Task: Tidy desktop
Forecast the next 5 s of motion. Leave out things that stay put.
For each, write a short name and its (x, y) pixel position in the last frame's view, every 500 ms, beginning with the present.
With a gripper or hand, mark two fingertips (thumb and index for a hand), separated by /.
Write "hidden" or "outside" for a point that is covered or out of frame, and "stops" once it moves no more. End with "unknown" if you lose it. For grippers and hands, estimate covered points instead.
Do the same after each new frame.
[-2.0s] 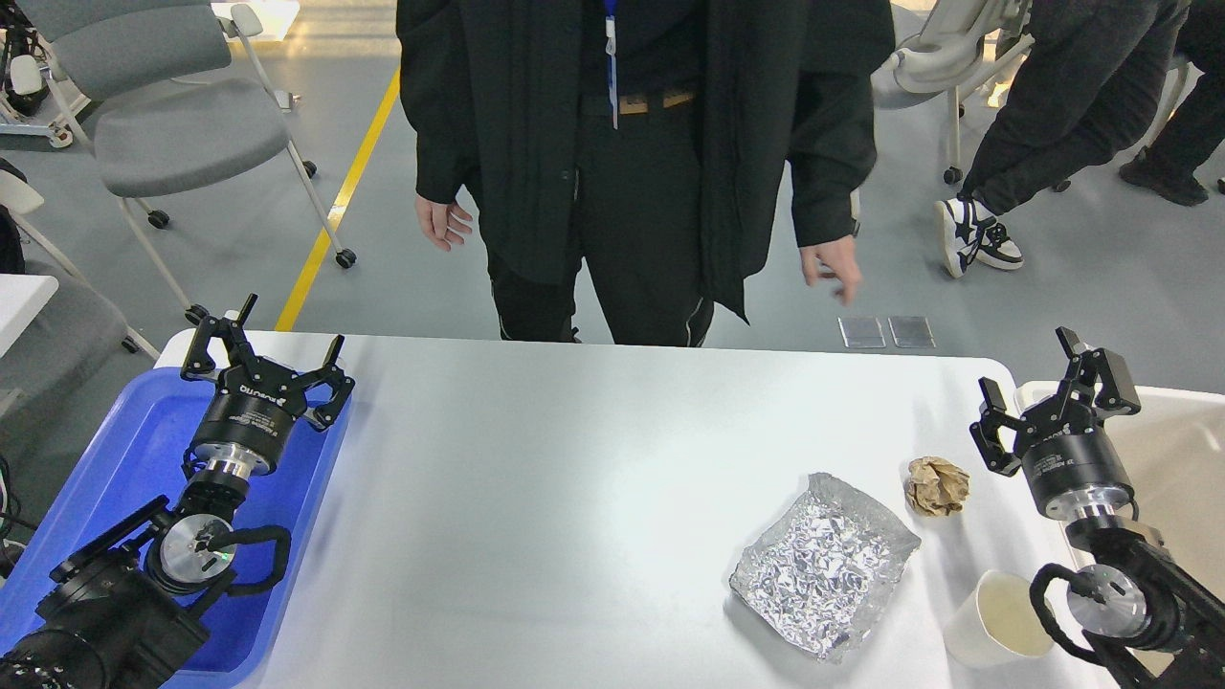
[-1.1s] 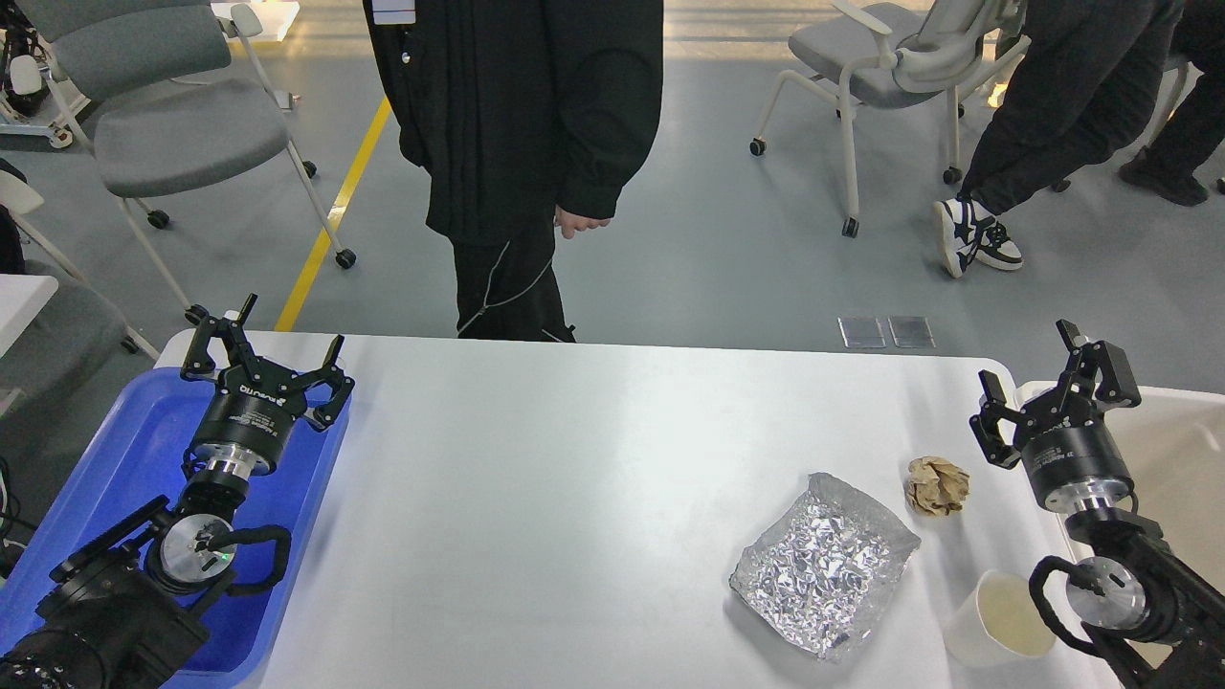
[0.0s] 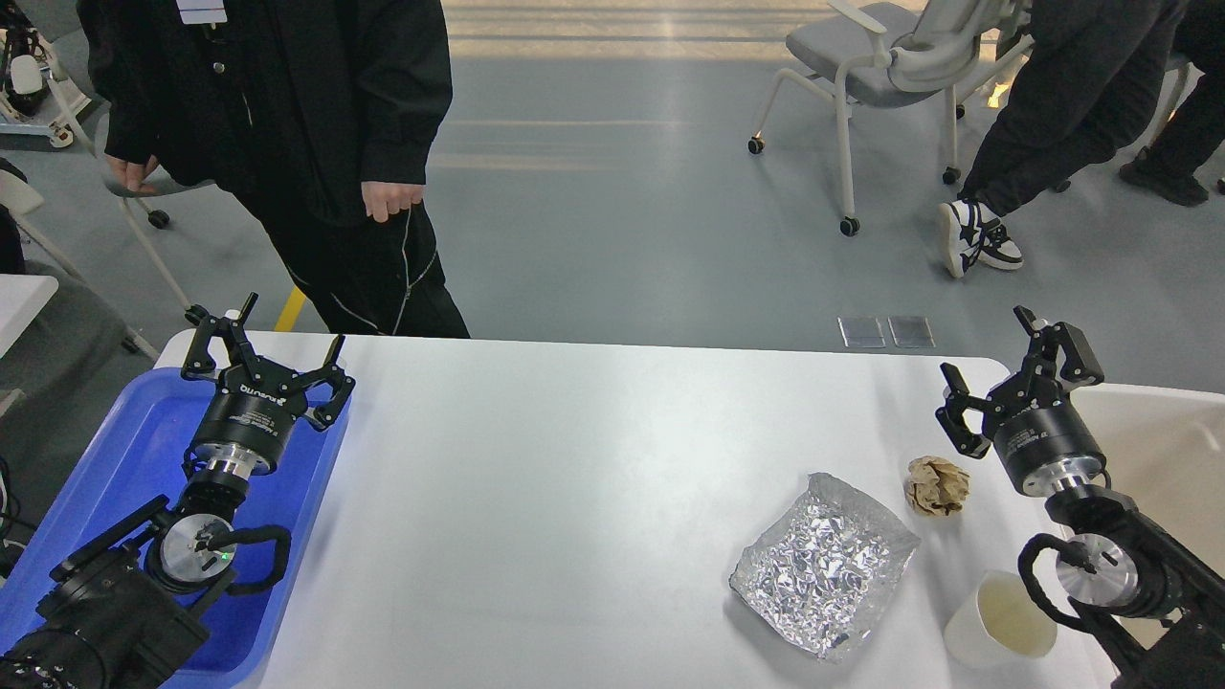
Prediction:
white paper cup: (999, 620) (999, 620) (999, 620) (999, 620) (999, 620) (999, 620) (999, 620) (999, 620) (999, 615) (1007, 595) (1086, 515)
human hand on the left: (142, 182)/(134, 191) (185, 176)/(193, 189) (218, 180)/(220, 210) (191, 193)/(196, 202) (158, 199)/(170, 208) (155, 195)/(166, 205) (151, 195)/(162, 204) (152, 203)/(160, 212) (152, 201)/(161, 211) (207, 199)/(215, 212) (189, 191)/(194, 201)
human hand on the right: (367, 209)/(379, 220) (320, 165)/(331, 180) (303, 146)/(316, 165) (299, 153)/(312, 172) (291, 150)/(305, 158) (319, 151)/(333, 161) (328, 146)/(346, 152) (342, 143)/(361, 154) (368, 153)/(395, 174) (435, 153)/(447, 161) (373, 169)/(384, 187)
robot's right gripper: (1036, 310)/(966, 358) (1003, 275)/(964, 342) (952, 324)/(960, 381) (958, 419)/(1006, 443) (1008, 538)/(1073, 537) (1013, 585)/(1080, 584) (1005, 588)/(1070, 589) (1008, 578)/(1049, 580) (1010, 575)/(1010, 575) (1023, 570)/(1023, 570) (1113, 482)/(1113, 482)

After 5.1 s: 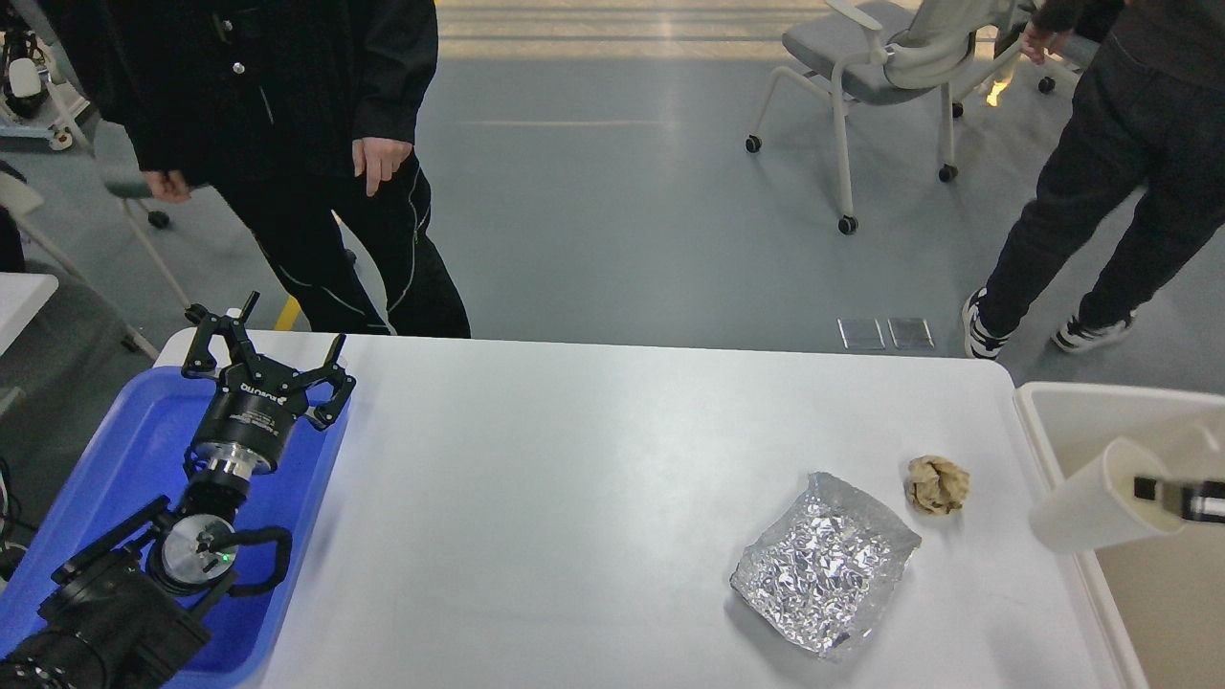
white paper cup: (1102, 500) (1159, 397) (1193, 381) (1223, 393) (1223, 422) (1223, 453) (1223, 485) (1223, 565) (1223, 578) hidden hidden
human hand on the left: (184, 189)/(188, 199) outside outside outside outside outside outside (130, 177)/(141, 191) (172, 156)/(178, 164) (256, 173)/(271, 182) (320, 146)/(346, 148)
human hand on the right: (358, 172)/(369, 193) outside outside outside outside outside (94, 39)/(104, 82) (116, 155)/(132, 181) (511, 94)/(519, 102) (410, 144)/(420, 160) (306, 92)/(317, 113)
robot's right gripper: (1128, 462)/(1128, 462) (1199, 348)/(1199, 348) outside outside outside outside outside outside outside outside outside

